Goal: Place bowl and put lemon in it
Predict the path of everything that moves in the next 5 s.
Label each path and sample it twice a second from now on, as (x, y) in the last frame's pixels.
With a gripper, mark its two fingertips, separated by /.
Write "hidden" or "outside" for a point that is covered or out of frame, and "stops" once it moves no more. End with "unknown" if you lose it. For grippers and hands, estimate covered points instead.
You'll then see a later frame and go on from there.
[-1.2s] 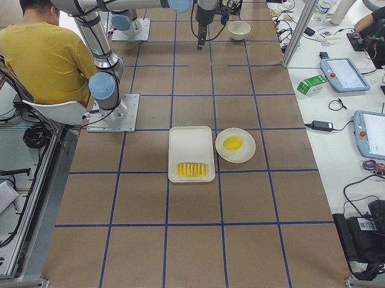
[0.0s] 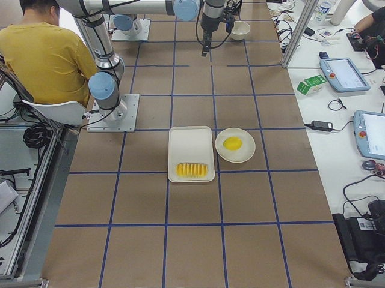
white bowl: (239, 30) (239, 30) (239, 30) (239, 30) (236, 31) (231, 32) (222, 39) (211, 50) (213, 56) stops
yellow lemon: (233, 143) (233, 143) (233, 143) (233, 143) (233, 143) (232, 143) (231, 131) (229, 111) (226, 83) (224, 71) (221, 61)
right gripper: (203, 56)/(205, 53) (215, 83)/(217, 79) (228, 112)/(228, 107) (240, 141)/(239, 135) (239, 151)/(238, 142) (237, 150)/(236, 143) (235, 137)/(234, 131) (233, 116)/(233, 111) (230, 88)/(230, 82) (226, 75)/(227, 70) (223, 64)/(224, 59)
left gripper: outside outside outside (235, 28)/(235, 25) (235, 25)/(235, 23) (230, 28)/(231, 25) (222, 35)/(222, 33) (211, 46)/(212, 44) (212, 51)/(213, 49) outside outside

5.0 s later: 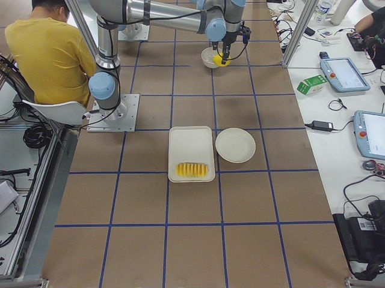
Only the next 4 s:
yellow lemon: (221, 61) (219, 56) (217, 51) (215, 53) (213, 57) stops
right gripper: (223, 64)/(224, 59) (221, 60)/(221, 55) (218, 55)/(218, 51) (215, 56)/(216, 52) (214, 59)/(214, 55) (214, 59)/(215, 55) (215, 59)/(215, 55) (211, 59)/(212, 54) (209, 58)/(210, 54)

